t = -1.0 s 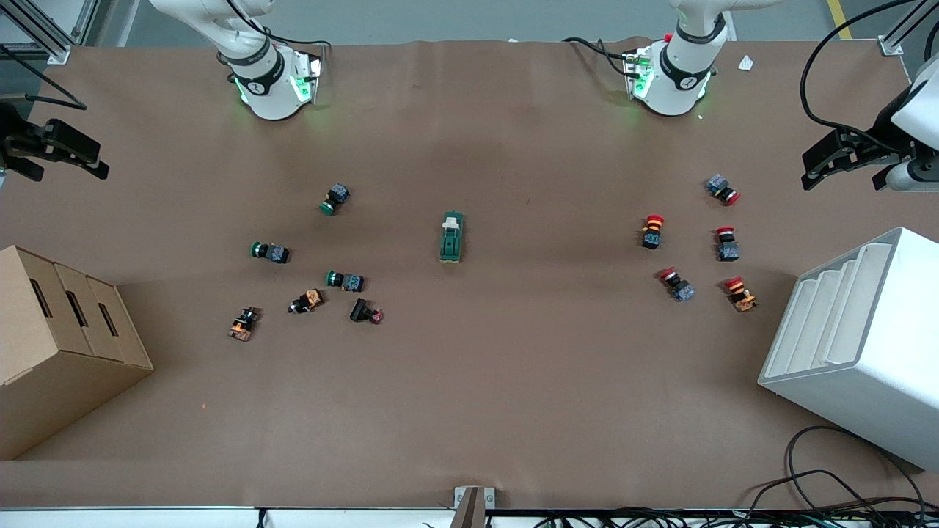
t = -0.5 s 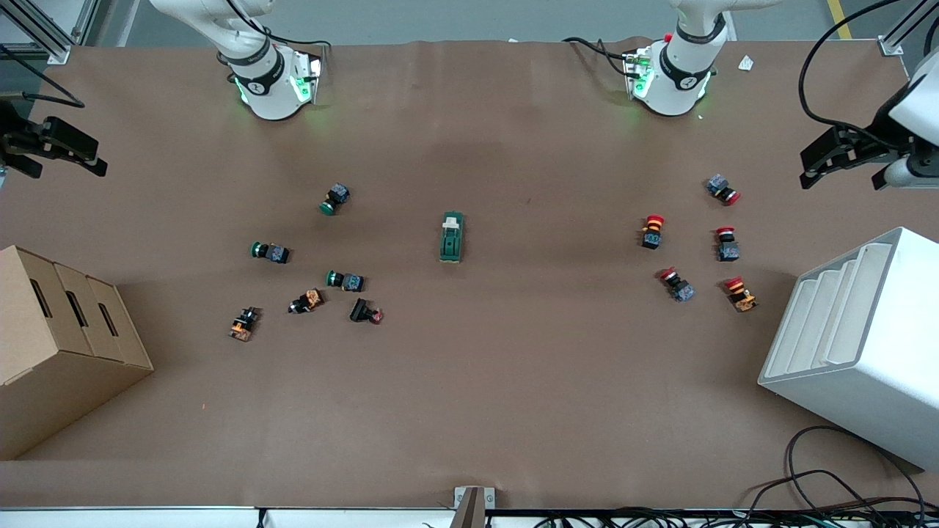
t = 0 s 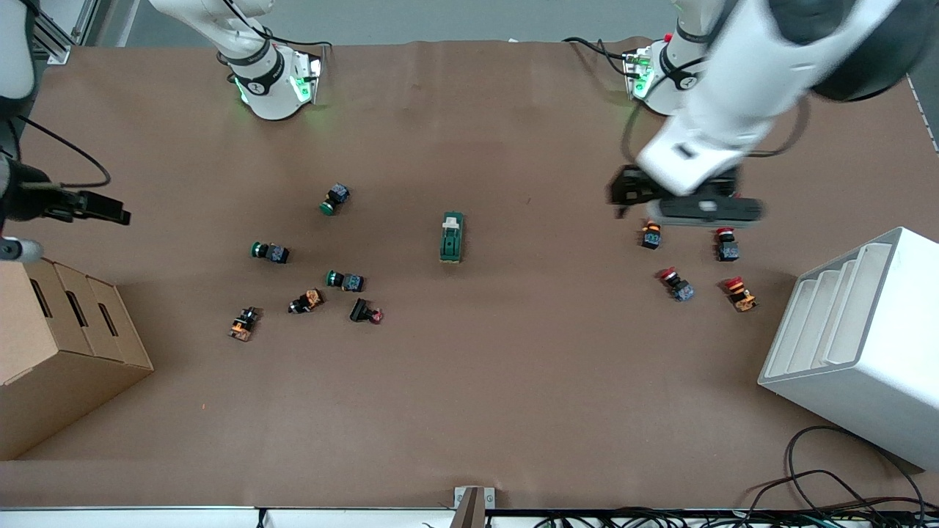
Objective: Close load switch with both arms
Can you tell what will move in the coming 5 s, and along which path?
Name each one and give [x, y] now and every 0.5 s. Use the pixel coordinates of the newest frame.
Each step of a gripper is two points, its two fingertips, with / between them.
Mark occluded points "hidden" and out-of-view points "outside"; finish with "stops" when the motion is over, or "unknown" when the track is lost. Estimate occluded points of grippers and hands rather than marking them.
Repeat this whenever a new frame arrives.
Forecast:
white load switch lever: [450, 223] [450, 223] [450, 223] [450, 223] [450, 223] hidden hidden hidden hidden hidden [449, 255]
robot's left gripper: [625, 214]/[683, 217] [503, 214]/[552, 210] [464, 195]/[506, 189] [448, 188]/[486, 182] [433, 198]/[470, 196] [428, 206]/[464, 210] [433, 214]/[467, 218] [433, 216]/[467, 220] [433, 219]/[467, 222] [436, 224]/[470, 227] [436, 226]/[472, 229]
robot's right gripper: [73, 216]/[126, 218] [208, 222]/[245, 247] [339, 238]/[364, 270] [403, 242]/[424, 274] [430, 223]/[450, 253] [439, 217]/[457, 247] [446, 218]/[462, 248] [448, 220]/[464, 250] [450, 236]/[465, 267] [448, 248]/[462, 280] [445, 249]/[459, 282]

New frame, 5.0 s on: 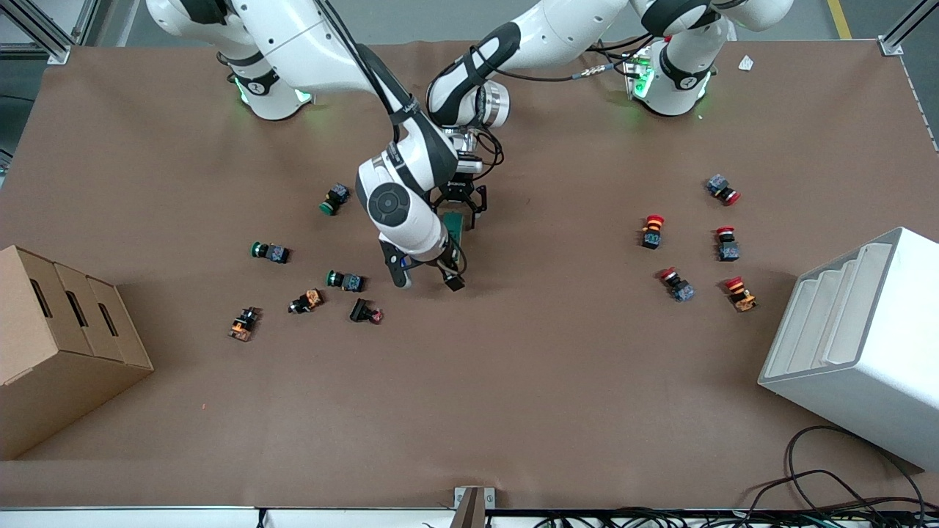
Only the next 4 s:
robot's left gripper: [436, 226]/[472, 229] [430, 229]/[466, 232] [425, 232]/[463, 231] [418, 234]/[458, 229] [456, 253]/[501, 242] [556, 272]/[608, 253] [665, 271]/[725, 254] [733, 220]/[796, 212] [778, 176]/[841, 176]
robot's right gripper: [446, 249]/[459, 282] [401, 285]/[417, 321] [286, 310]/[319, 335] [129, 297]/[177, 307] [68, 281]/[120, 286] [64, 272]/[118, 277] [49, 250]/[105, 255] [52, 219]/[107, 224] [35, 188]/[93, 192]

